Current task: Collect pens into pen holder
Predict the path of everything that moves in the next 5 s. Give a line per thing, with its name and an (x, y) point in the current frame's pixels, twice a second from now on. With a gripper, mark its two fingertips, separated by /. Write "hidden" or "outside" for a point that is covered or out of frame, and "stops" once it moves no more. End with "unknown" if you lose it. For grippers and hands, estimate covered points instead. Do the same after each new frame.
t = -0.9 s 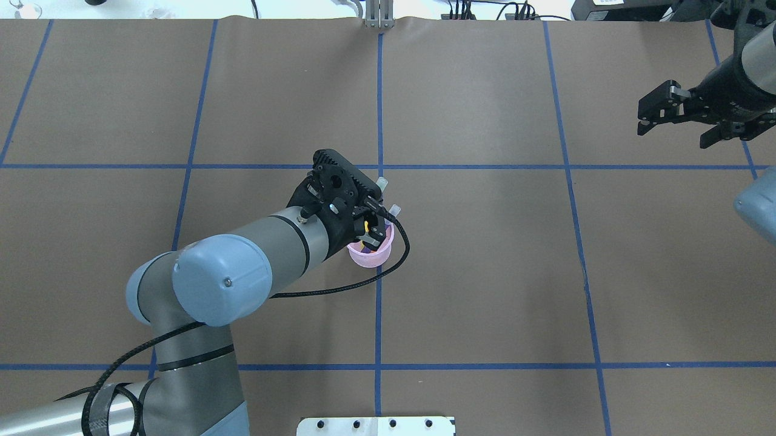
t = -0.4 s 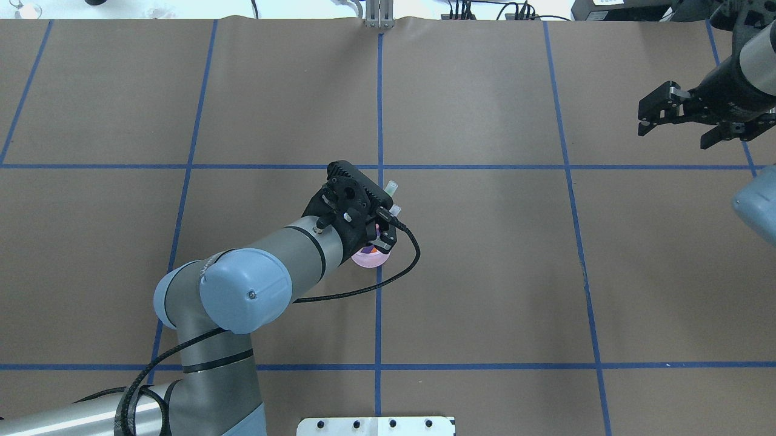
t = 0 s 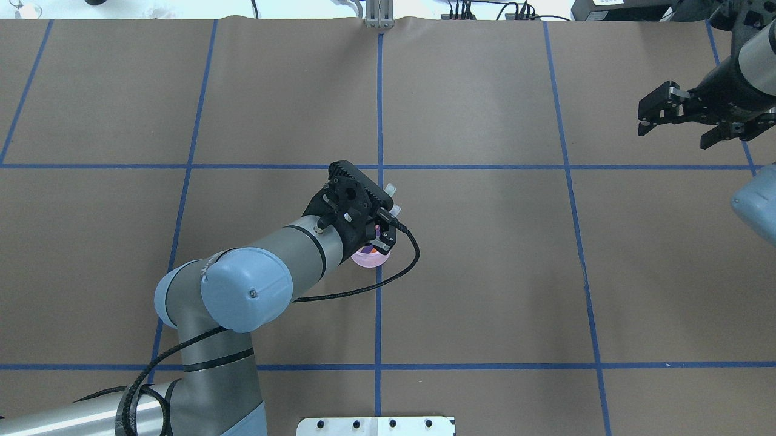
robot's left gripper: (379, 195)/(390, 205) (357, 180)/(392, 210) (218, 151)/(251, 180) (63, 146)/(100, 172) outside outside outside outside outside outside outside
robot's right gripper: (642, 132)/(700, 143) (642, 131)/(701, 143) (671, 122)/(730, 128) (745, 114)/outside outside outside outside outside outside outside outside

